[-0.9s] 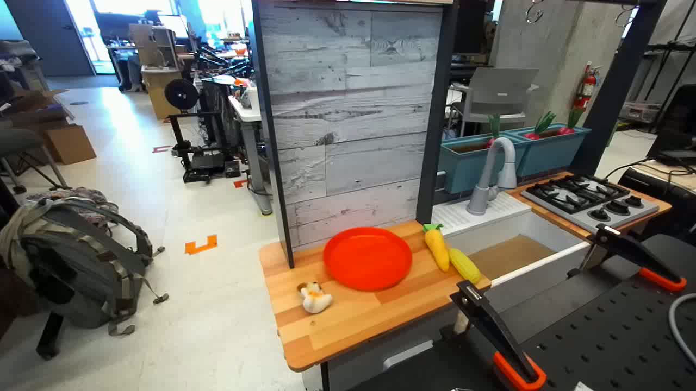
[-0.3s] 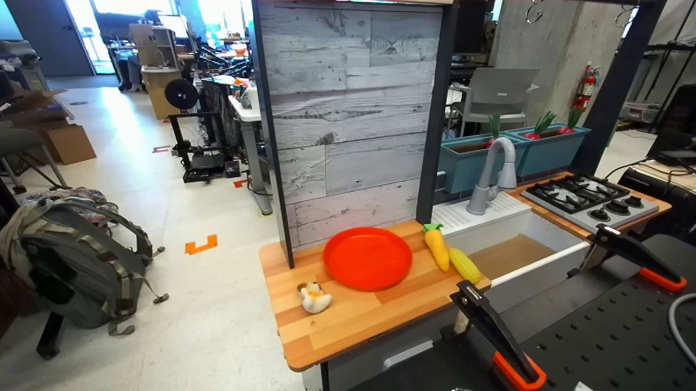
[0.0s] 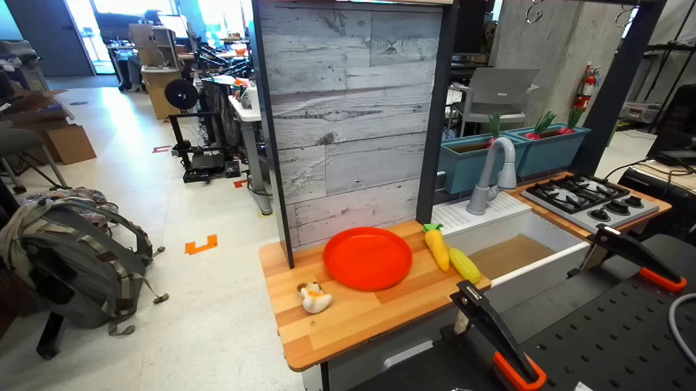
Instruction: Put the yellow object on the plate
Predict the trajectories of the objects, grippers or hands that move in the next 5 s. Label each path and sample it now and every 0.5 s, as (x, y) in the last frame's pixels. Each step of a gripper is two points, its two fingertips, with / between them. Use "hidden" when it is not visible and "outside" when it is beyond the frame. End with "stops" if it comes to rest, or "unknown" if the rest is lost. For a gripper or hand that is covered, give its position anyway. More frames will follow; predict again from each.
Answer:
yellow toy corn: (464, 265) (464, 265) (464, 265) (464, 265) (464, 265) (464, 265) (467, 263) (460, 242) (438, 232) (410, 241) (382, 250)
gripper: outside (652, 62)/(595, 47) (561, 153)/(512, 151) (532, 220)/(487, 223) (511, 246)/(470, 250) (503, 267)/(464, 271) (487, 276)/(469, 278) (477, 256)/(464, 257) (443, 234)/(429, 235) (410, 245)/(396, 247) (386, 259)/(373, 260)

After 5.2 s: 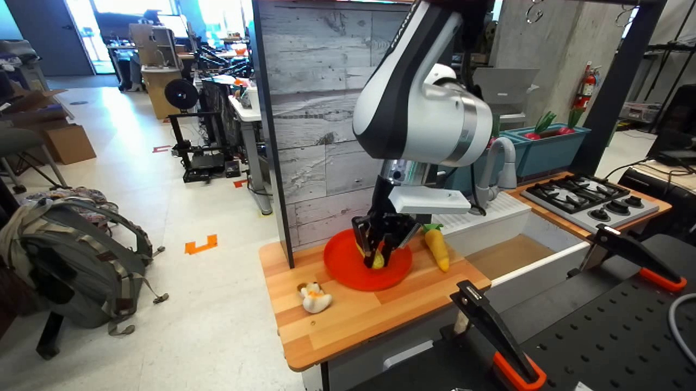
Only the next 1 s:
gripper: (383, 265)/(370, 266) (383, 268)/(360, 271) (389, 256)/(352, 261)

